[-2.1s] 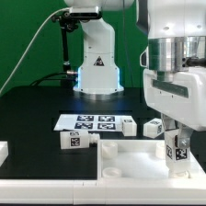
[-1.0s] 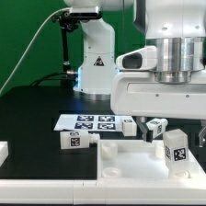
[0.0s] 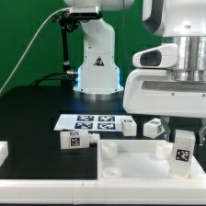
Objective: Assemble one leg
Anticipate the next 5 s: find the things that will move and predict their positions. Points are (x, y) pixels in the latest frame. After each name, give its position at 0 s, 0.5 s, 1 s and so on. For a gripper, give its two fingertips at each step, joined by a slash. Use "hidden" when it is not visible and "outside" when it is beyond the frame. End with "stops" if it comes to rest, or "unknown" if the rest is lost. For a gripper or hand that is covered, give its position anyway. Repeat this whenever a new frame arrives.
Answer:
gripper: (175, 142)/(194, 143) (175, 141)/(191, 145) (181, 141)/(188, 147) (177, 139)/(195, 150) (168, 143)/(204, 149) (159, 147)/(198, 149) (170, 147)/(187, 149) (175, 146)/(185, 151) (179, 145)/(186, 153) (167, 144)/(200, 154) (158, 149)/(199, 152)

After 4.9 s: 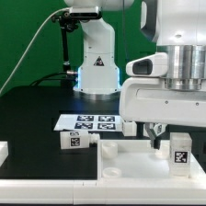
gripper: (160, 148)/(201, 152) (165, 150)/(193, 153) (170, 149)/(185, 154) (174, 148)/(177, 154) (171, 145)/(190, 156) (166, 145)/(201, 156) (161, 148)/(196, 153) (170, 149)/(187, 153) (171, 148)/(182, 154) (177, 147)/(177, 153) (175, 145)/(196, 158)

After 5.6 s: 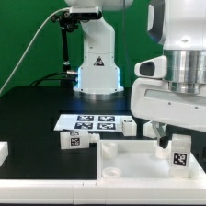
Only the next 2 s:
gripper: (167, 147)/(203, 157) (170, 150)/(194, 155) (175, 150)/(188, 155) (180, 149)/(184, 156) (184, 150)/(183, 157)

